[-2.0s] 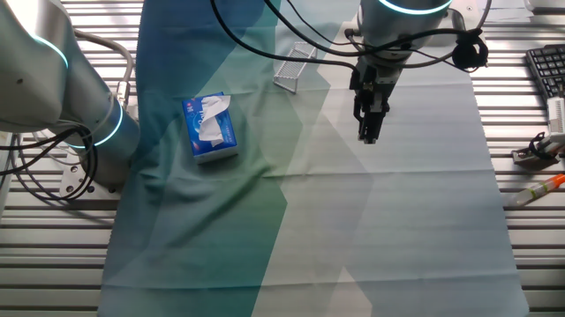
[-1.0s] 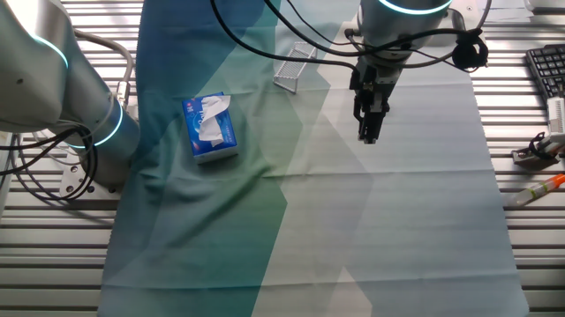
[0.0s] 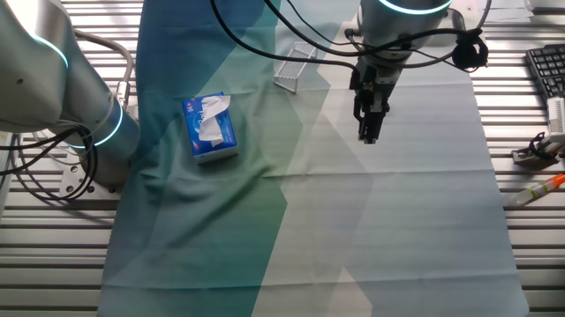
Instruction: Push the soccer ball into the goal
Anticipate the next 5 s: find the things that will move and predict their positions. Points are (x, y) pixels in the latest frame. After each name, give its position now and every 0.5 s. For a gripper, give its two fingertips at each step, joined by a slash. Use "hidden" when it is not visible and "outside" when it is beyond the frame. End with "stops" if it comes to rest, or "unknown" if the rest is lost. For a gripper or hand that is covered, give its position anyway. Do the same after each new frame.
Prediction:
gripper: (360, 90)/(364, 137) (359, 91)/(364, 136) (358, 104)/(364, 127) (359, 116)/(360, 116) (360, 116)/(360, 116) (374, 112)/(374, 112) (394, 97)/(394, 97) (411, 92)/(411, 92) (421, 91)/(421, 91) (415, 99)/(415, 99) (410, 100)/(410, 100)

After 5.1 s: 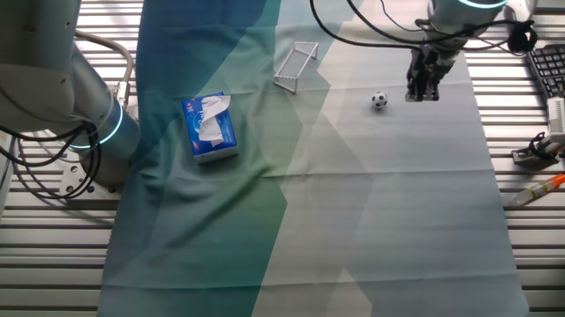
gripper: (410, 99)/(410, 99) (407, 99)/(407, 99) (408, 99)/(408, 99) (408, 99)/(408, 99) (407, 99)/(407, 99) (407, 99)/(407, 99) (407, 99)/(407, 99) (407, 100)/(407, 100) (407, 112)/(407, 112) (401, 108)/(401, 108) (393, 111)/(393, 111)

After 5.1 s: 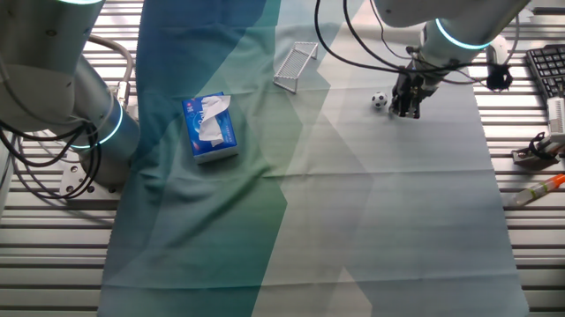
small black and white soccer ball: (379, 100) (379, 100) (379, 100) (379, 100) (379, 100) (379, 100) (379, 100) (377, 100) (375, 100) (365, 102) (346, 106)
gripper: (392, 111)/(392, 111) (393, 111)/(393, 111) (393, 111)/(393, 111) (392, 111)/(392, 111) (392, 112)/(392, 112) (392, 112)/(392, 112) (392, 111)/(392, 111) (392, 112)/(392, 112) (391, 109)/(391, 109) (376, 103)/(376, 103) (368, 102)/(368, 102)

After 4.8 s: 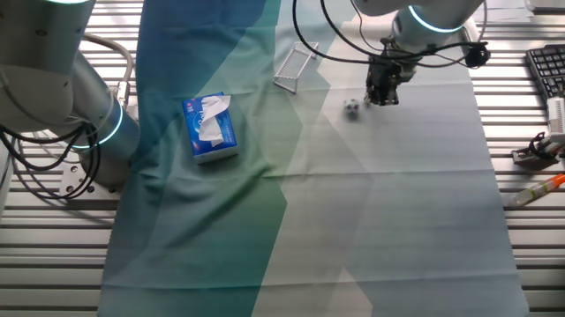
small black and white soccer ball: (351, 107) (339, 106) (334, 105) (334, 105) (332, 103) (325, 89) stops
gripper: (367, 101)/(367, 101) (372, 108)/(372, 108) (369, 114)/(369, 114) (353, 118)/(353, 118) (340, 119)/(340, 119) (336, 110)/(336, 110) stops

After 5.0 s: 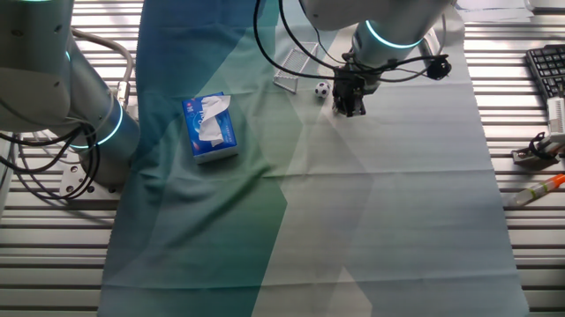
small black and white soccer ball: (322, 90) (322, 90) (318, 85) (306, 74) stops
gripper: (335, 110)/(335, 110) (333, 106)/(333, 106) (320, 96)/(320, 96) (310, 85)/(310, 85) (309, 84)/(309, 84) (312, 88)/(312, 88) (325, 91)/(325, 91) (328, 90)/(328, 90) (328, 89)/(328, 89) (330, 86)/(330, 86) (331, 84)/(331, 84)

